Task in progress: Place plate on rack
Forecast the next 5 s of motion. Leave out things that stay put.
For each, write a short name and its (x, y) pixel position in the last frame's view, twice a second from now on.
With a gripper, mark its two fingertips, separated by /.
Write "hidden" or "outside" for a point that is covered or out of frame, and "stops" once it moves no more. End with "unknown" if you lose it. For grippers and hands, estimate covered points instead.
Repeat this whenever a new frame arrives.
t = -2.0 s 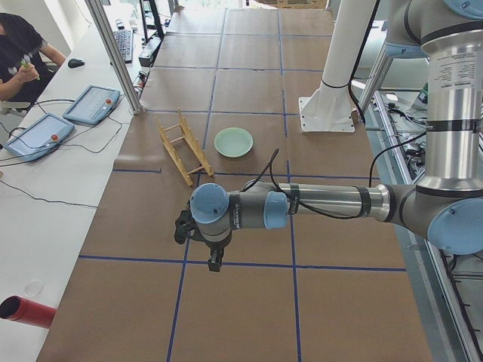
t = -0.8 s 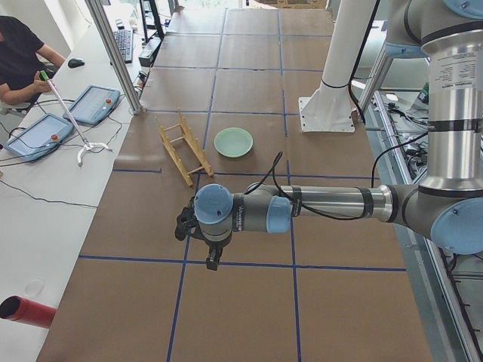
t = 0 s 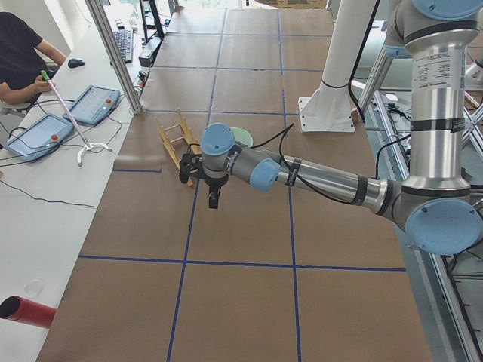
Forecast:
light green plate: (233, 142) (233, 142) (233, 142) (233, 142) (233, 142) (233, 141) (233, 141) (228, 126) (223, 108) (200, 102) (175, 99)
robot gripper: (213, 208)/(214, 205) (225, 162)/(225, 159) (230, 142)/(230, 139) (231, 138)/(231, 134) (232, 134)/(232, 130) (230, 132)/(230, 129) (229, 131)/(229, 128) (223, 112)/(223, 110) (217, 91)/(217, 89) (194, 88)/(195, 86) (170, 87)/(171, 85)

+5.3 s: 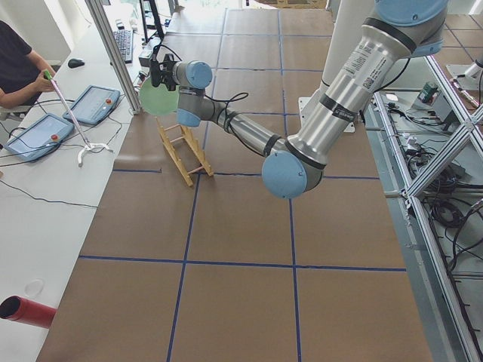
light green plate: (159, 97) (160, 98) (160, 100) (168, 107) (170, 112) (171, 118) stops
robot gripper: (155, 87)/(156, 84) (156, 90)/(157, 88) (157, 94)/(157, 92) (163, 101)/(164, 99) (165, 107)/(165, 105) (166, 113)/(166, 111) (165, 114)/(166, 111) (163, 134)/(165, 130) (160, 169)/(162, 164) (158, 203)/(159, 199) (164, 230)/(166, 225)

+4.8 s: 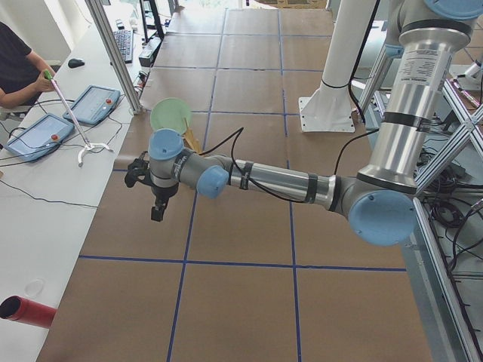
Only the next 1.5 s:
robot gripper: (156, 221)/(158, 216) (172, 239)/(174, 234) (188, 256)/(190, 252) (200, 270)/(202, 265)

